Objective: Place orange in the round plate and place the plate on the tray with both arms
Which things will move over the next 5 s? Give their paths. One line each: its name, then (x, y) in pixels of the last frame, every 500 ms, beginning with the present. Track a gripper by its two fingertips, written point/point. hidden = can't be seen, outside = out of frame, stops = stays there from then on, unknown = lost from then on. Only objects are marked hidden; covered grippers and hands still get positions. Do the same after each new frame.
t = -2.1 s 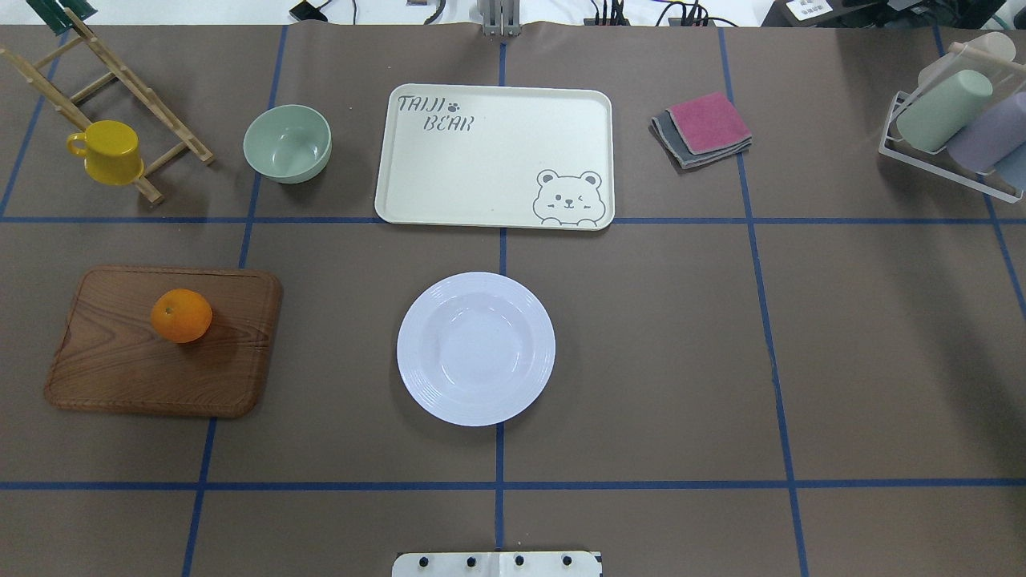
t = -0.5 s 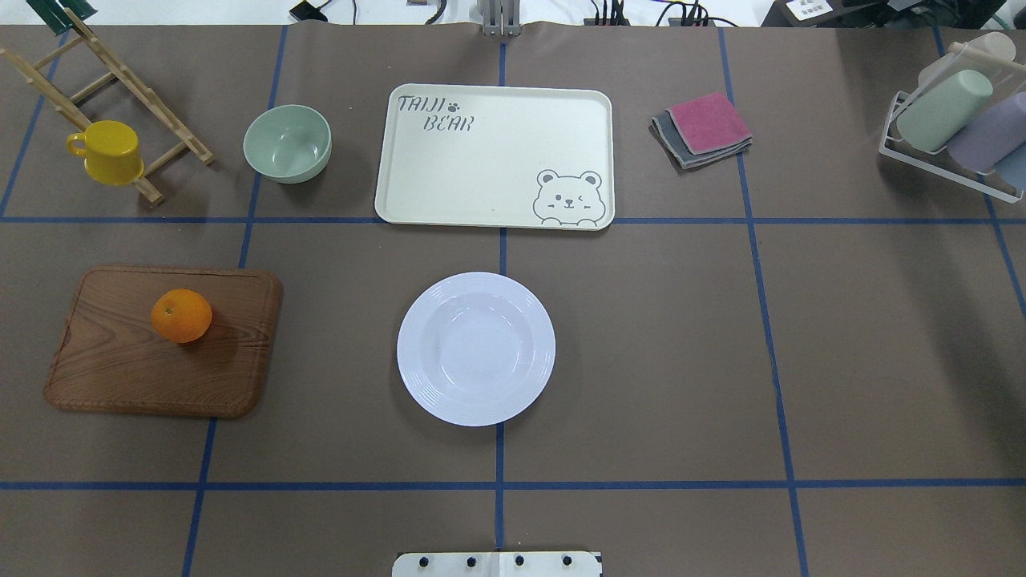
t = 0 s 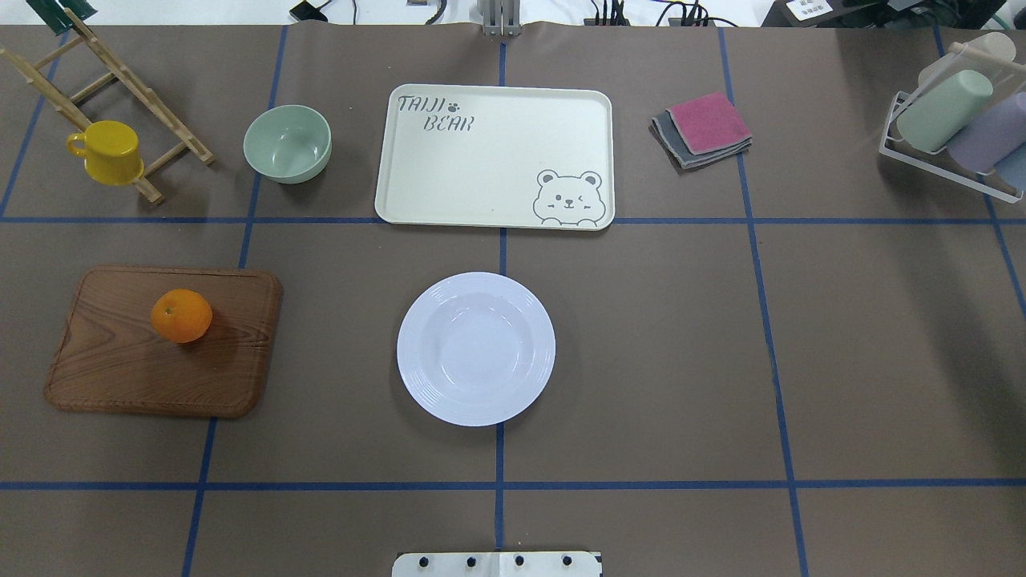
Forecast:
orange: (181, 316) (181, 316) (181, 316) (181, 316) (181, 316) (181, 315) (180, 314) (184, 315) (199, 316) (330, 300) (424, 328)
robot's left gripper: outside outside/(1, 217) (55, 225)/(104, 249) (121, 272)/(168, 298) (154, 300)/(202, 326) (149, 302)/(198, 328) (146, 298)/(198, 323) (160, 294)/(209, 318) (191, 293)/(229, 312) (322, 283)/(369, 296) (444, 319)/(489, 330)
robot's right gripper: outside outside outside outside outside outside outside (1024, 209)/outside (1022, 208)/outside (1001, 212)/outside (956, 223)/(999, 201)

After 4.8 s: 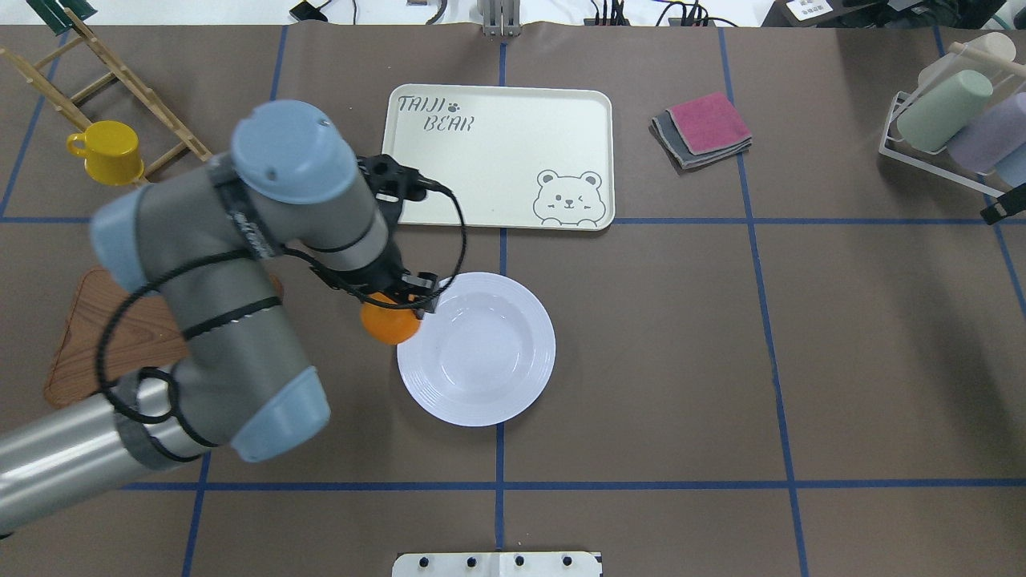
orange: (390, 317) (473, 344) (485, 348) (487, 349) (487, 349) (487, 349) (487, 349) (487, 349) (487, 349) (487, 349) (479, 331)
robot's left gripper: (407, 307)/(454, 318) (460, 329)/(503, 341) (459, 330)/(514, 345) (418, 303)/(478, 319) (293, 239)/(352, 259) (204, 199)/(263, 219) (190, 196)/(250, 215) stops
robot's right gripper: (969, 221)/(1012, 201) (948, 224)/(990, 201) (935, 223)/(976, 198) (872, 233)/(909, 206) (711, 260)/(756, 250) (573, 297)/(616, 314) (545, 324)/(574, 352) (537, 317)/(565, 347) (532, 316)/(556, 344) (529, 329)/(546, 347) (528, 337)/(531, 341)

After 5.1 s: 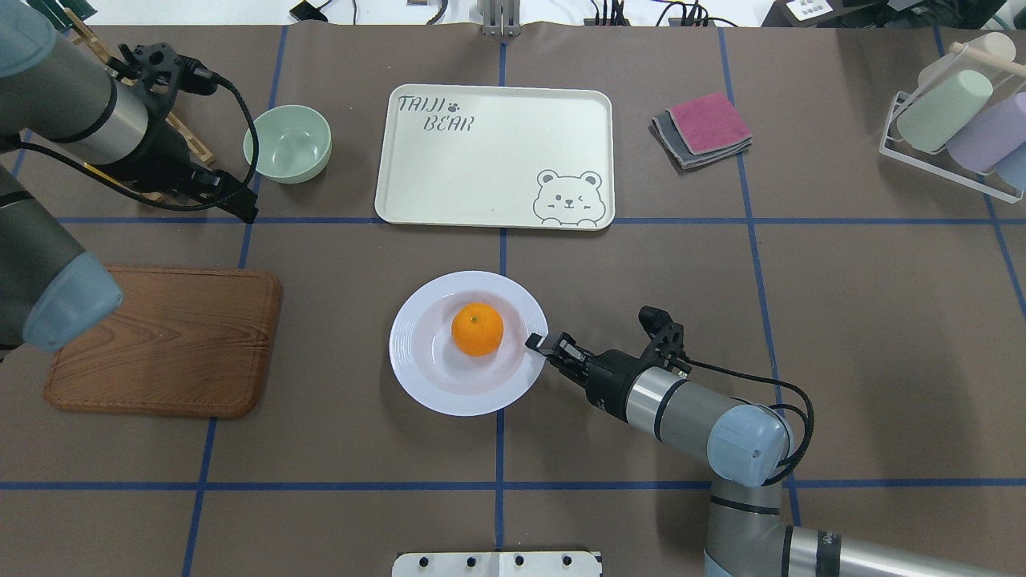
orange: (478, 329) (477, 269) (486, 194) (496, 138) (492, 120) (482, 126) (488, 131) stops
white round plate: (468, 343) (474, 288) (485, 211) (493, 151) (494, 135) (491, 140) stops
robot's left gripper: (191, 197)/(251, 216) (191, 197)/(251, 216) (176, 206)/(237, 225) (157, 217)/(219, 236) (158, 218)/(220, 237) (159, 218)/(221, 237) (157, 218)/(219, 237) (128, 230)/(190, 253) (27, 207)/(83, 245) outside outside
robot's right gripper: (527, 336)/(531, 339) (532, 294)/(533, 296) (546, 201)/(547, 203) (543, 151)/(544, 153) (544, 139)/(545, 143) (536, 122)/(544, 157) (581, 153)/(597, 198) (683, 161)/(717, 188) (847, 154)/(893, 145) (990, 197)/outside outside

